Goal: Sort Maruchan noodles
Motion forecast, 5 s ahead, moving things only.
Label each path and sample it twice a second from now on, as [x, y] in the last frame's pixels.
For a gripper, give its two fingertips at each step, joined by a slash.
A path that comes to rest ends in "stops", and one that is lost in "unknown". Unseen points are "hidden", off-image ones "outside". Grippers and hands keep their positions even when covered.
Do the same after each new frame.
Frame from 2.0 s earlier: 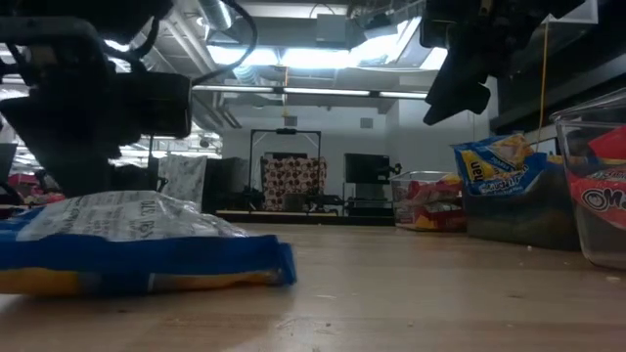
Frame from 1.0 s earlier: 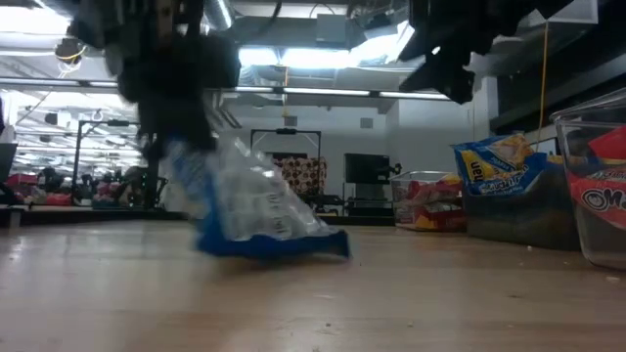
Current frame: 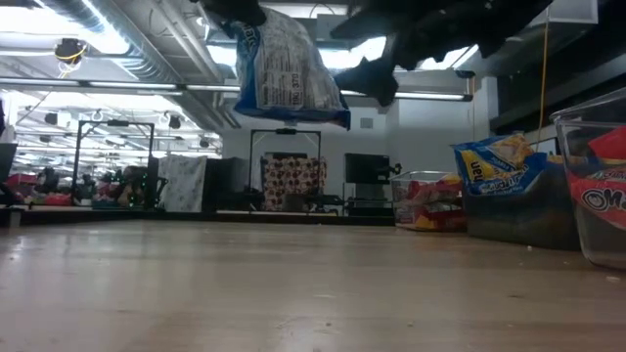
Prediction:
blue Maruchan ramen packet: [287, 70] [307, 65] [302, 74] [306, 94] [416, 74] [471, 99] [512, 134] [531, 153] [536, 160] [541, 167] [542, 170]
robot's left gripper: [263, 25]/[262, 25] [280, 26]/[280, 26] [282, 28]/[281, 26] [269, 51]/[268, 49] [255, 49]/[255, 46] [267, 61]/[267, 59] stops
robot's right gripper: [331, 35]/[327, 81] [313, 19]/[304, 69] [302, 34]/[299, 51] [308, 63]/[308, 64] [392, 49]/[392, 49] [484, 58]/[484, 58] [495, 106]/[495, 106] [583, 145]/[579, 146] outside/[592, 148] [571, 91]/[551, 101] [574, 143]/[566, 145]

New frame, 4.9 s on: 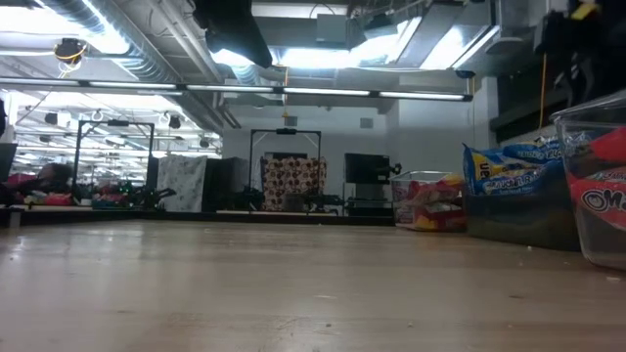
robot's left gripper: [269, 65]/[269, 63] [270, 65]/[270, 64] [290, 29]/[291, 27] outside outside [162, 5]/[159, 0] [153, 52]/[150, 47] [161, 69]/[158, 66] stops
robot's right gripper: [579, 131]/[570, 134] [545, 143]/[542, 144] [501, 85]/[502, 89] outside outside [540, 11]/[523, 29] [539, 44]/[523, 60] [529, 58]/[515, 71] stops

